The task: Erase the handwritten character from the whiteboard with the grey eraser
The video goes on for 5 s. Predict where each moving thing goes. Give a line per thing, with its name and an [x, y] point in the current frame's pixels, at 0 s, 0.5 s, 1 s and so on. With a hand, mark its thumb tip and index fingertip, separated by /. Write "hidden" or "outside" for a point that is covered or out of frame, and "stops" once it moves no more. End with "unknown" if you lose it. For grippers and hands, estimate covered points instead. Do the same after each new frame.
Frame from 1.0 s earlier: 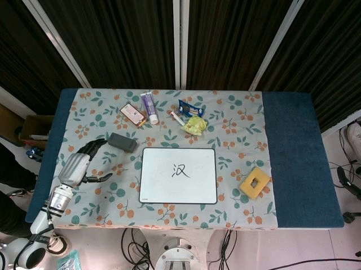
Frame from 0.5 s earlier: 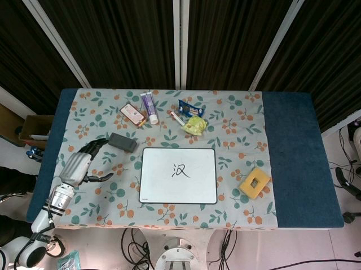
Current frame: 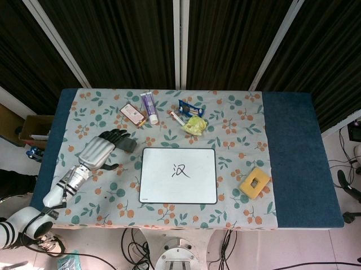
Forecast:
grey eraser: [122, 142] [122, 142] [122, 142] [122, 143] [123, 142] [139, 152] [160, 175] [170, 184] [174, 174] [177, 163] [184, 168]
five-fingered robot hand: [118, 165]/[130, 135] [122, 154]/[139, 134] [121, 150]/[134, 134] [120, 150]/[130, 136] [121, 148]/[129, 135] [135, 158]/[144, 145] [155, 181]/[167, 168] [164, 190]/[178, 178] [169, 180]/[181, 166] [173, 169]/[185, 155] [180, 175]/[191, 161]

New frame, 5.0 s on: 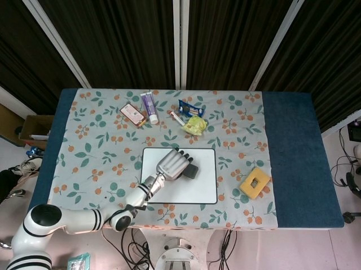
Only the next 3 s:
grey eraser: [184, 169] [184, 188] [159, 168] [116, 143] [113, 150] stops
five-fingered robot hand: [180, 175]/[192, 161] [178, 194]/[193, 180] [155, 174]/[166, 160] [115, 152]/[120, 136] [112, 158]/[118, 141] [109, 166]/[118, 134] [77, 196]/[70, 160]

